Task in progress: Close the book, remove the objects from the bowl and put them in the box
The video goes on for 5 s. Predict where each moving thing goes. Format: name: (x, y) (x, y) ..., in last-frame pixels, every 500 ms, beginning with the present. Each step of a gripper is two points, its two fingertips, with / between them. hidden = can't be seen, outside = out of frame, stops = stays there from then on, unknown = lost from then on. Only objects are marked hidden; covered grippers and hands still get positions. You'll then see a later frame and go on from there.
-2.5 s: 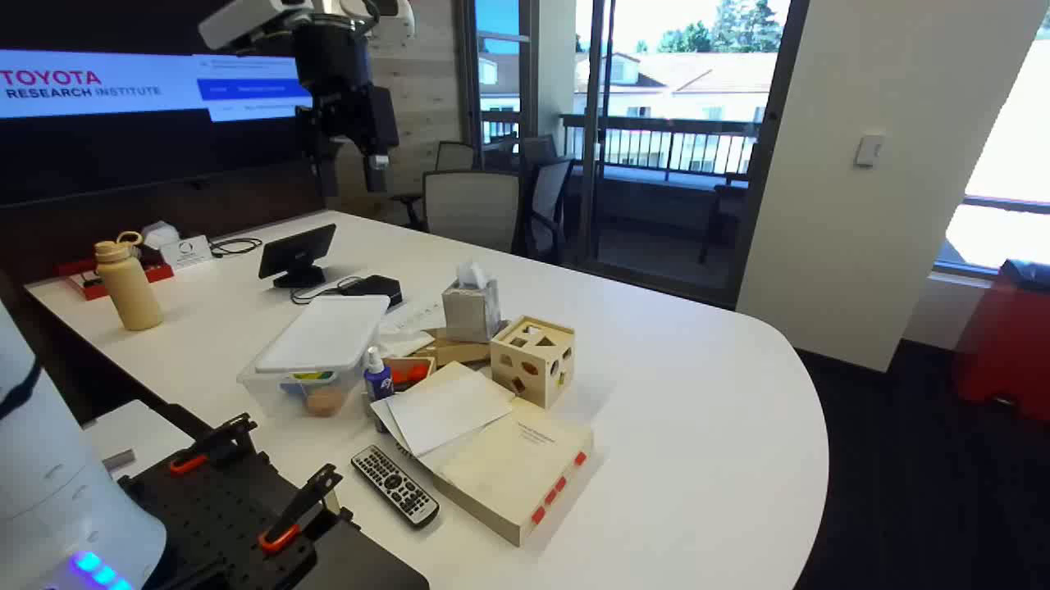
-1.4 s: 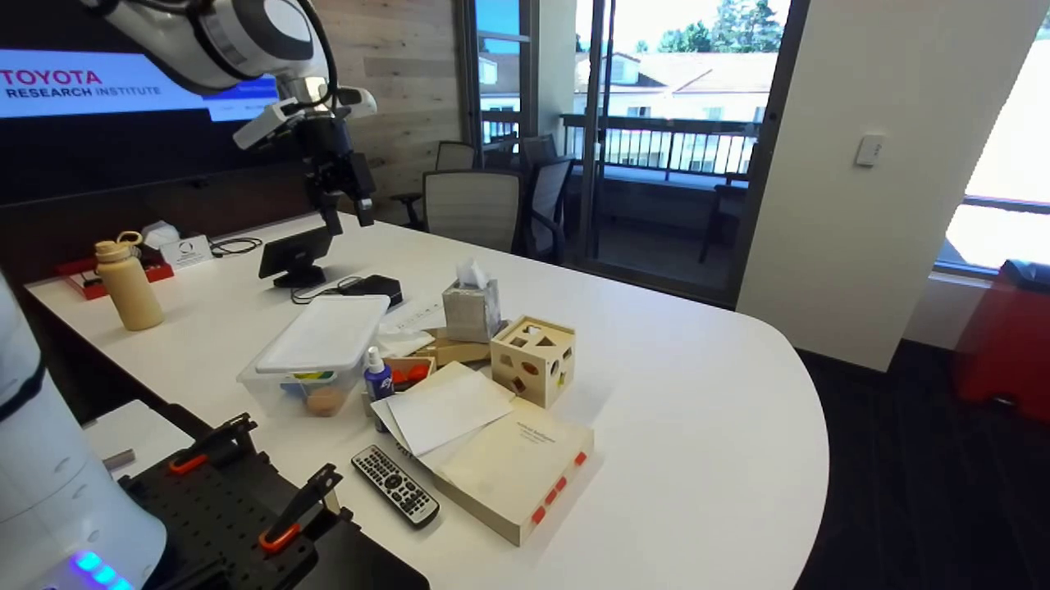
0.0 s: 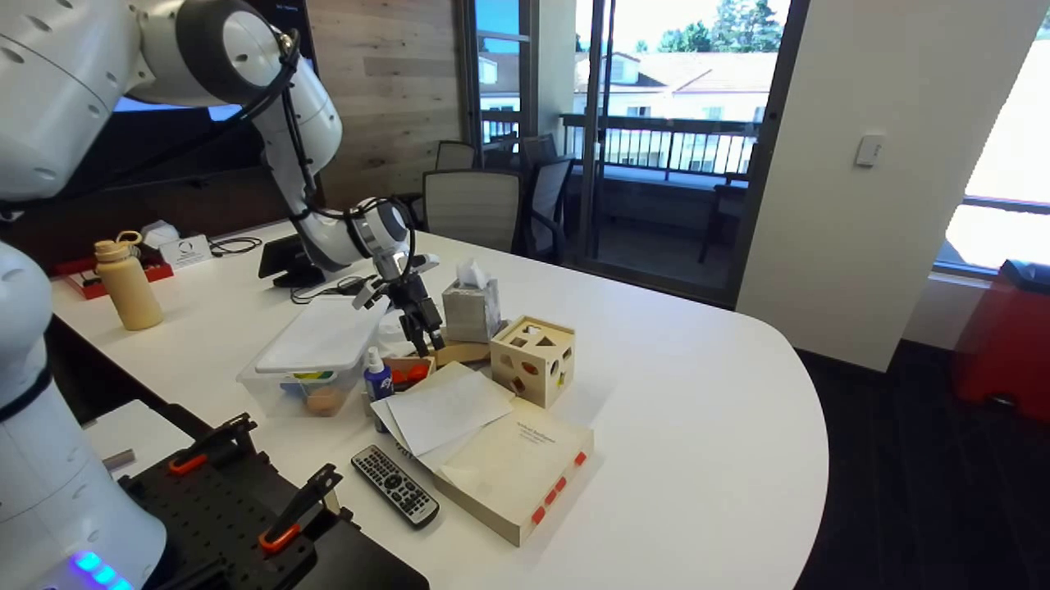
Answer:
gripper: (440, 348)/(425, 355) (442, 367)/(428, 372) (442, 374)/(430, 377) (443, 375)/(432, 378) (458, 375)/(448, 379) (459, 368)/(448, 370) (450, 368)/(439, 366) (447, 368)/(436, 365) (449, 372)/(438, 369) (453, 374)/(442, 371) (457, 374)/(446, 372)

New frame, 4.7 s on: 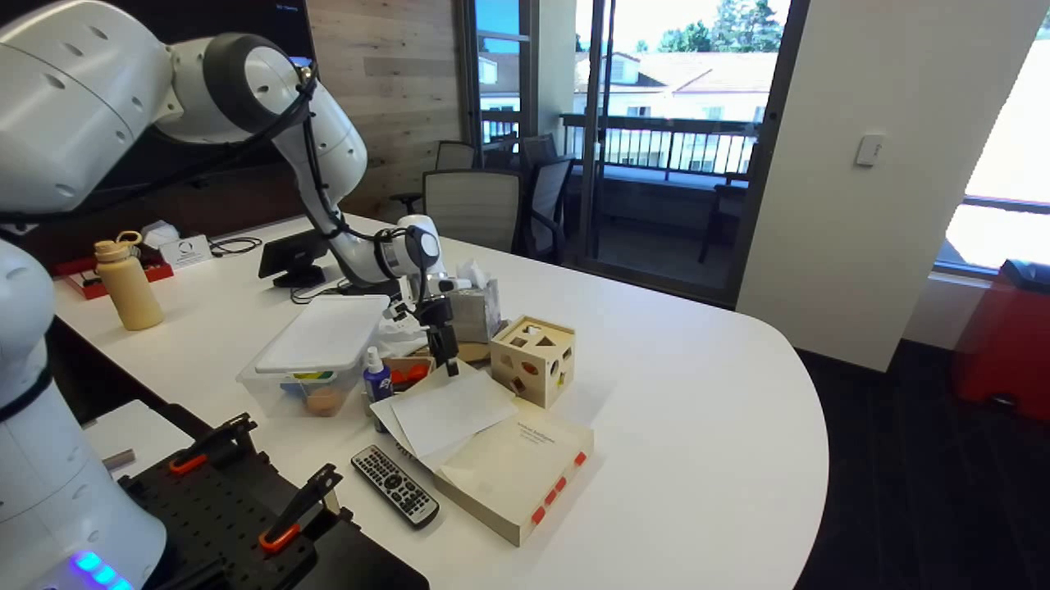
thick blue-covered textbook: (484, 444) (485, 441) (486, 438) (487, 434) (491, 432) (495, 433) (501, 439) (509, 453) (514, 466) stops
gripper: (454, 374)/(443, 371) (460, 374)/(450, 372) (468, 367)/(458, 365) (468, 360)/(459, 358) (468, 368)/(460, 367) (469, 372)/(465, 370) (473, 378)/(472, 374) (473, 389)/(479, 383) (479, 397)/(491, 393) (461, 361)/(465, 358) (452, 354)/(450, 343)

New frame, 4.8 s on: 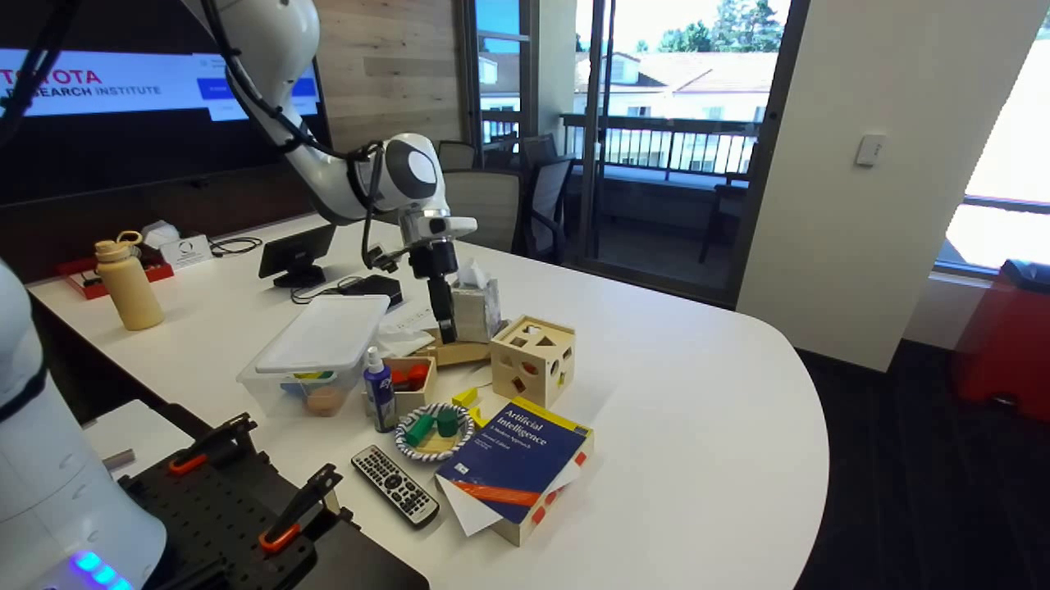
short green block: (448, 421) (448, 421) (448, 421) (448, 421) (448, 422) (448, 423) (443, 413) (429, 388) (416, 364) (412, 360) (415, 371)
gripper: (451, 342)/(452, 338) (450, 394)/(446, 373) (437, 428)/(433, 399) (450, 426)/(445, 397) (449, 436)/(444, 407) (446, 439)/(443, 424) (449, 437)/(446, 423) (443, 391)/(439, 380) (417, 364)/(411, 353) (406, 370)/(401, 359) (409, 375)/(401, 359)

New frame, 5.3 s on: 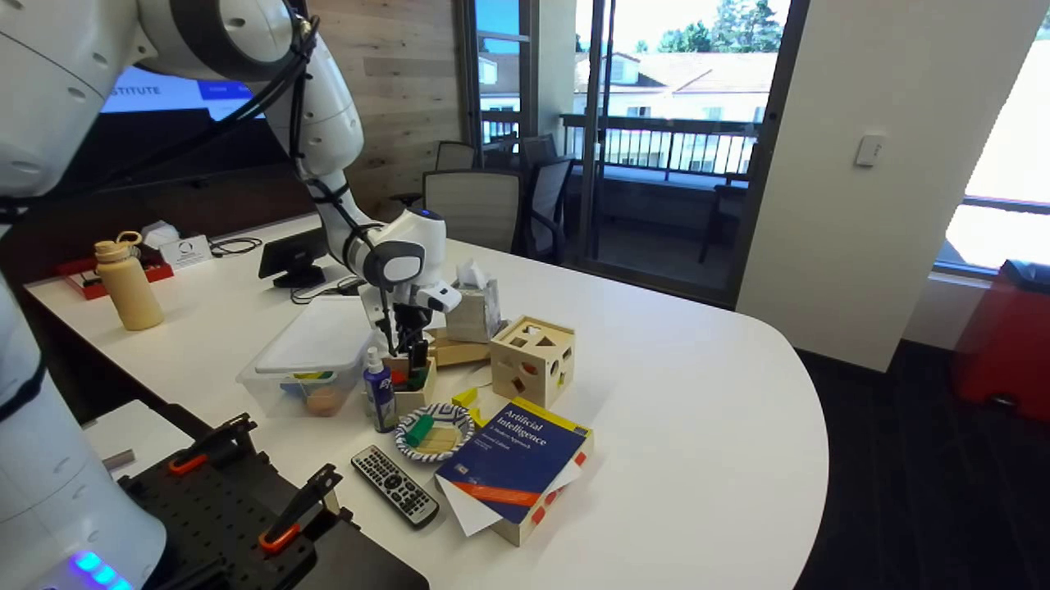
gripper: (414, 376)/(404, 353) (437, 381)/(429, 356) (418, 420)/(419, 390) (407, 432)/(413, 402) (410, 441)/(417, 410) (419, 439)/(426, 409) (415, 449)/(426, 419) stops

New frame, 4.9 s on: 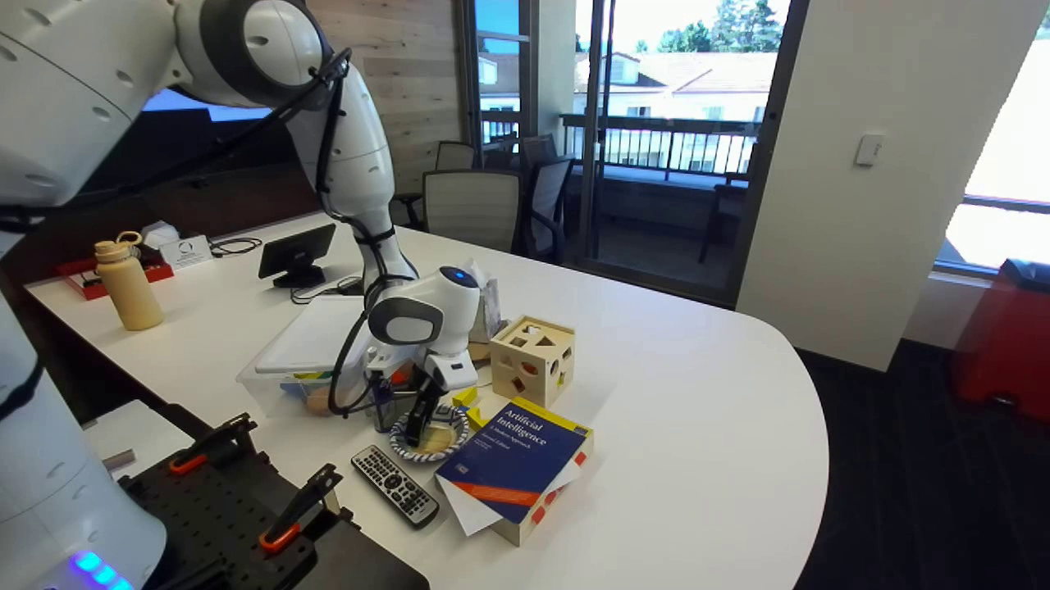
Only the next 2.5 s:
green rectangular block: (415, 429) (411, 403) (407, 376) (404, 352) (405, 364) (404, 377)
gripper: (415, 445)/(425, 424) (423, 406)/(430, 386) (409, 368)/(410, 350) (407, 365)/(405, 348) (406, 373)/(402, 354) (407, 366)/(401, 344)

